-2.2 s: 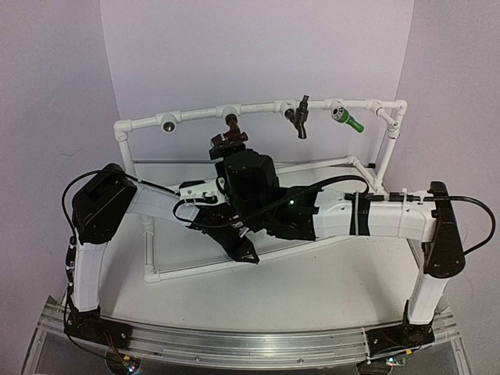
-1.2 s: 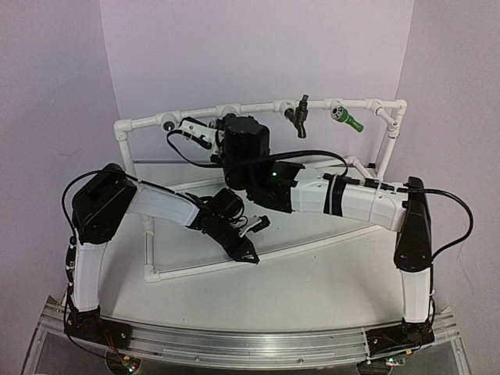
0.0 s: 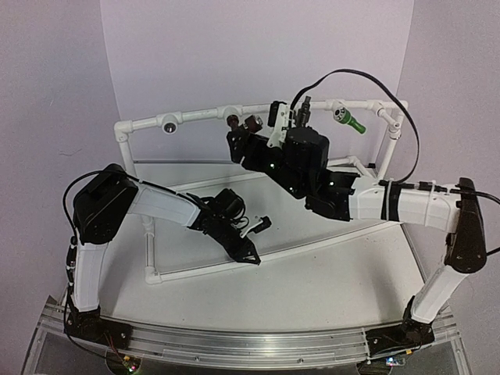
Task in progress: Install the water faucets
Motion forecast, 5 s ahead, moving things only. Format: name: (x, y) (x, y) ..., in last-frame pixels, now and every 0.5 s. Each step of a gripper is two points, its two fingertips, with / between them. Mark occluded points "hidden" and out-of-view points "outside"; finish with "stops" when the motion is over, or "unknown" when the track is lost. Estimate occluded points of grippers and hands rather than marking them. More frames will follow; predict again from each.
brown faucet: (243, 127) (244, 127) (244, 127) (242, 130) (238, 134) (232, 135) (231, 136) (230, 136) (230, 135) (230, 135) (228, 128)
robot's right gripper: (224, 136)/(250, 140) (229, 178)/(250, 139) (242, 149)/(237, 113) (242, 133)/(242, 121) (231, 136)/(242, 128) (216, 125)/(223, 132) (211, 132)/(227, 146) (223, 164)/(256, 138) (232, 162)/(229, 123) (232, 143)/(228, 121) (227, 126)/(229, 117)

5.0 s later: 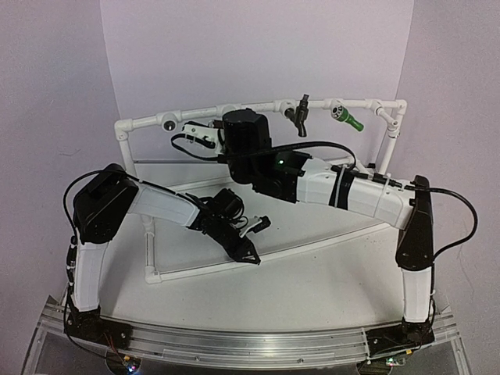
brown faucet: (227, 129) (232, 122) (242, 122) (244, 126) (245, 126) (245, 126) (242, 128) (237, 130) (232, 133) stops
robot's right gripper: (227, 127)/(229, 118) (226, 122)/(235, 117) (228, 120)/(236, 123) (227, 130)/(249, 139) (213, 188)/(240, 153) (230, 158)/(227, 119) (237, 135)/(237, 120) (229, 128)/(239, 123) (220, 121)/(228, 125) (216, 142)/(238, 141) (223, 162)/(248, 119)

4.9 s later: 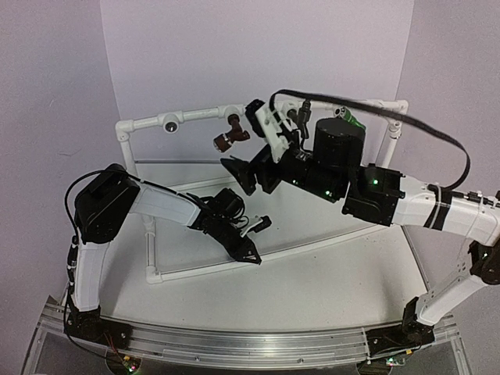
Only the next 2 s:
robot's right gripper: (222, 161)/(253, 128) (225, 151)/(228, 111) (230, 137)/(227, 119) (224, 133)/(229, 120) (213, 134)/(235, 117)

